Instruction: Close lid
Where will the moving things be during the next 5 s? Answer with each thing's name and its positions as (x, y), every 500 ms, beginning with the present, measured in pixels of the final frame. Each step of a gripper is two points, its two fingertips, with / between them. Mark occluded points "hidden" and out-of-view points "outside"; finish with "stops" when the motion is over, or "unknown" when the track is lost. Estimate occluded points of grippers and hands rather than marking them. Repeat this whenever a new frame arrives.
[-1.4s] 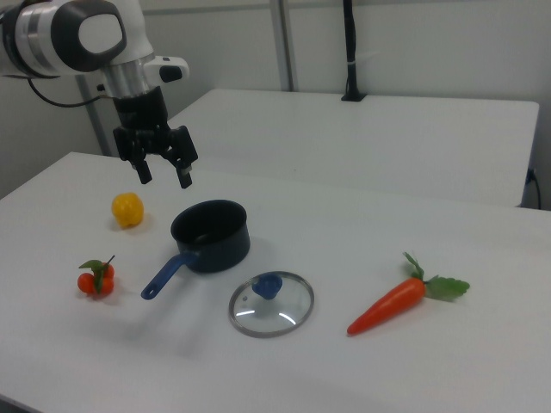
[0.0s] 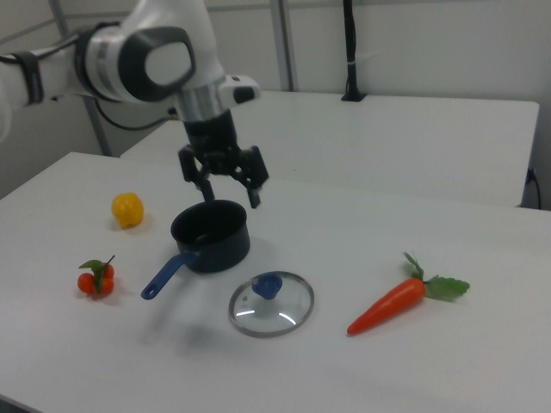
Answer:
glass lid with blue knob: (271, 303) (271, 303) (272, 303) (272, 303) (273, 304) (273, 304) (273, 304) (272, 304) (272, 294) (272, 267) (271, 239)
gripper: (255, 206)/(214, 203) (279, 250)/(239, 245) (287, 282)/(250, 274) (285, 290)/(256, 282) (283, 291)/(257, 282) (284, 294)/(254, 284) (283, 296)/(254, 286) (281, 296)/(256, 288) (284, 293)/(255, 284) (285, 283)/(262, 276) (284, 234)/(261, 228)

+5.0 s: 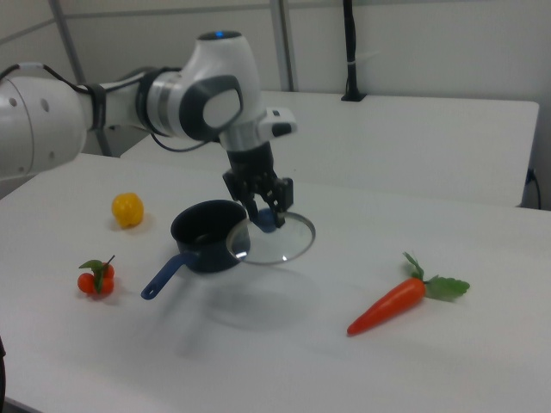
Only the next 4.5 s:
glass lid with blue knob: (271, 237) (227, 200) (218, 205) (210, 212) (207, 215) stops
gripper: (281, 228)/(258, 223) (238, 188)/(215, 185) (206, 195)/(183, 194) (217, 199)/(194, 199) (213, 203)/(191, 202) (215, 206)/(194, 206) (214, 207)/(192, 207) (216, 205)/(185, 204) (211, 181)/(176, 179) (201, 174)/(164, 170)

